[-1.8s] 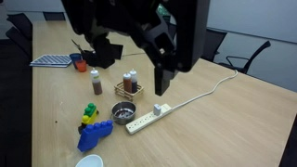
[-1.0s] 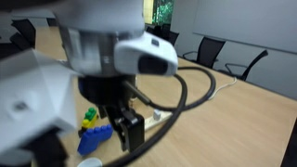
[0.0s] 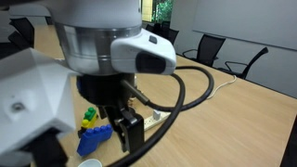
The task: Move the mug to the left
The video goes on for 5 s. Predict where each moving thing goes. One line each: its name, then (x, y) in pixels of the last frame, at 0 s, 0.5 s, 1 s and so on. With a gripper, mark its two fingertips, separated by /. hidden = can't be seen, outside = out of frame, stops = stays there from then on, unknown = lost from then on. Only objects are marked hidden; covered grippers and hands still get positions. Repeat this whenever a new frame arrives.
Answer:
black two-finger gripper: (131, 152)/(103, 118) (131, 148)/(102, 112) (131, 148)/(102, 114) (129, 148)/(101, 116) (118, 149)/(94, 122) (111, 154)/(89, 130) (101, 160)/(80, 135) (90, 165)/(69, 143) (86, 165)/(65, 145) (82, 165)/(61, 148) (88, 165)/(68, 151)

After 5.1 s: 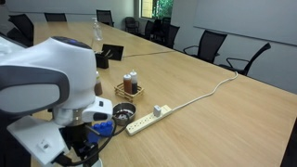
white mug: (90, 165) (90, 165) (90, 165) (95, 159) (100, 151) (105, 142) (99, 123) (92, 104) (86, 91) (74, 96) (68, 102)
black two-finger gripper: (90, 165)/(71, 151) (91, 165)/(75, 157) (89, 165)/(83, 164) (91, 157)/(88, 153) (94, 146)/(94, 143) (97, 135)/(98, 131) (90, 117)/(92, 114) (83, 99)/(85, 97) (75, 89)/(77, 86) (63, 94)/(66, 92) (57, 96)/(63, 94)

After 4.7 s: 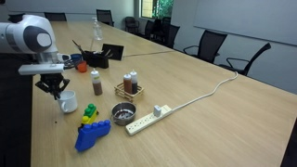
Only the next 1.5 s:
black two-finger gripper: (57, 100)/(59, 97) (56, 93)/(66, 90) (56, 85)/(73, 84) (56, 80)/(78, 78)

